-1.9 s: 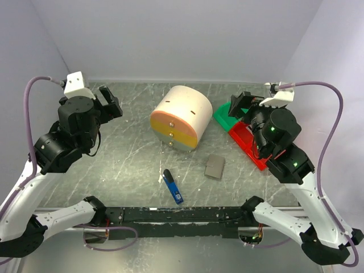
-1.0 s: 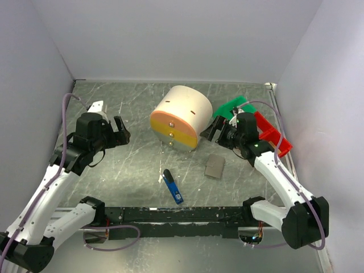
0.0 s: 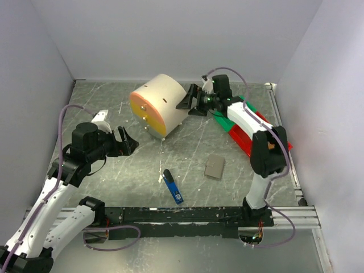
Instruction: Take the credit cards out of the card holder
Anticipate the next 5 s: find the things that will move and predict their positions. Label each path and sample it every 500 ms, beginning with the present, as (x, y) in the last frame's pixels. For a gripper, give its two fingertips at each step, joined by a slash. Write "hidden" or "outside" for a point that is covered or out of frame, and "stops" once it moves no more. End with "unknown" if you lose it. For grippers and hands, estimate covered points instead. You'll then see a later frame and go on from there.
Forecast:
rounded cream mini drawer unit: (159, 106) (153, 100) (153, 100) (165, 89) (165, 83) stops
blue and black stapler: (173, 187) (173, 187) (173, 187) (173, 187) (173, 187) (173, 187) (151, 182) (136, 177) (131, 175) (126, 174) (119, 175)
robot's left gripper: (121, 143)/(138, 143) (141, 135)/(154, 139) (151, 120)/(164, 125) (166, 106)/(178, 110) (166, 111)/(178, 115) (151, 123)/(163, 131) (119, 135)/(136, 141) (107, 137)/(127, 139) (151, 161)/(162, 165) (154, 178)/(170, 180) (125, 167)/(142, 161)
robot's right gripper: (176, 108)/(188, 113) (189, 112)/(205, 114) (203, 138)/(220, 140) (207, 151)/(224, 155) (201, 164)/(216, 167) (186, 192)/(198, 192) (150, 195)/(164, 194) (133, 184)/(149, 180) (197, 149)/(216, 154) (210, 151)/(231, 156) (223, 146)/(243, 153)

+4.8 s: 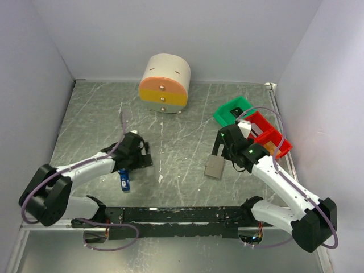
blue and black stapler: (123, 173) (108, 178) (100, 180) stops
green bin: (235, 113) (235, 113) (235, 113) (235, 113) (235, 113) (234, 114) (234, 115) (232, 116) (223, 120) (194, 130) (163, 139)
red two-compartment bin: (260, 140) (260, 140) (260, 140) (260, 140) (260, 140) (260, 141) (259, 142) (259, 142) (252, 143) (229, 143) (203, 141)
robot's left gripper: (135, 167)/(152, 163) (110, 171)/(125, 160) (110, 164)/(124, 152) (110, 154)/(125, 144) (105, 149)/(121, 140) (105, 150)/(121, 141) stops
robot's right gripper: (217, 150)/(237, 155) (238, 133)/(257, 142) (236, 122)/(253, 131) (233, 120)/(244, 125) (234, 123)/(241, 126) (230, 128)/(236, 130) (228, 128)/(237, 132) (230, 125)/(238, 130) (223, 131)/(229, 134) (201, 142)/(206, 143) (172, 151)/(178, 151)

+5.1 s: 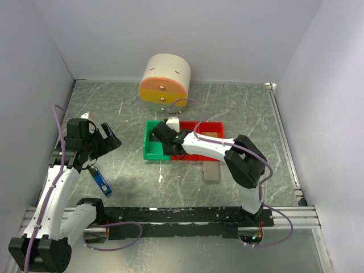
grey card holder: (212, 171) (212, 171) (212, 171) (210, 171) (208, 171) (212, 169) (215, 175) (204, 182) (197, 184) (195, 185) (192, 184)
robot's left gripper: (105, 151)/(121, 143) (106, 151)/(123, 143) (113, 147)/(128, 141) (118, 148)/(131, 142) (119, 151)/(133, 147) (120, 156)/(134, 153) (119, 157)/(134, 153) (101, 153)/(118, 145) (98, 155)/(115, 145) (122, 153)/(135, 148) (149, 170)/(161, 169)
robot's right gripper: (168, 151)/(173, 151) (159, 149)/(170, 148) (196, 145)/(214, 149) (214, 168)/(223, 173) (213, 174)/(214, 175) (217, 171)/(218, 172) (220, 174)/(221, 174) (205, 182)/(207, 182) (169, 188)/(181, 184) (198, 180)/(211, 183) (193, 182)/(201, 185)

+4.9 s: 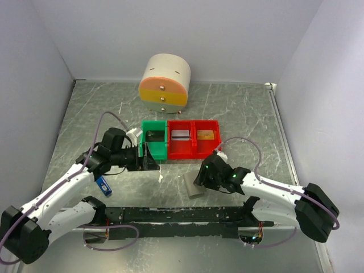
grey card holder: (193, 184) (185, 184) (185, 183) (185, 183) (185, 183) (185, 183) (185, 183) (185, 183) (185, 183) (185, 183) (177, 182)
robot's left gripper: (148, 168)/(159, 167) (156, 177)/(168, 176) (166, 185)/(177, 184) (167, 185)/(177, 183) (168, 184)/(178, 183) (171, 184)/(182, 184) (174, 183)/(184, 183) (174, 182)/(184, 183) (173, 182)/(183, 183) (168, 182)/(179, 183) (148, 176)/(166, 173)
robot's right gripper: (195, 182)/(204, 185) (186, 179)/(195, 181) (187, 179)/(193, 179) (184, 182)/(190, 182) (184, 181)/(189, 181) (187, 180)/(189, 181) (188, 180)/(190, 180) (200, 176)/(203, 177) (199, 178)/(203, 179) (198, 179)/(199, 179) (185, 176)/(186, 176)

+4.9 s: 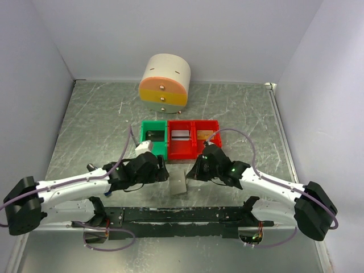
grey card holder: (178, 182) (170, 184) (161, 185) (162, 185) (166, 186) stops
robot's left gripper: (150, 176)/(168, 174) (135, 175)/(152, 168) (126, 179)/(143, 171) (134, 178)/(152, 173) (153, 180)/(169, 179) (154, 177)/(170, 177) (157, 172)/(172, 173) (156, 173)/(171, 174) (155, 173)/(170, 174) (158, 175)/(170, 176) (170, 181)/(177, 181)
robot's right gripper: (187, 176)/(188, 176) (168, 173)/(168, 173) (157, 175)/(157, 175) (177, 172)/(178, 172) (191, 188)/(191, 189) (189, 186)/(190, 186) stops

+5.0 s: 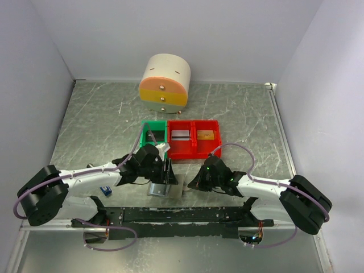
robot's left gripper: (170, 182)/(178, 183) (170, 189)/(178, 190) (170, 192)/(178, 193) (171, 192)/(178, 193) (164, 185)/(175, 188) (155, 182)/(163, 183) (153, 187)/(159, 187) (155, 189)/(160, 188) (148, 189)/(157, 187) (131, 184)/(142, 179) (127, 184)/(139, 179)
robot's right gripper: (189, 186)/(190, 186) (188, 182)/(190, 183) (184, 170)/(186, 171) (176, 176)/(177, 177) (176, 183)/(178, 183) (174, 183)/(176, 183) (163, 181)/(169, 182) (164, 177)/(173, 177) (161, 179)/(172, 177) stops

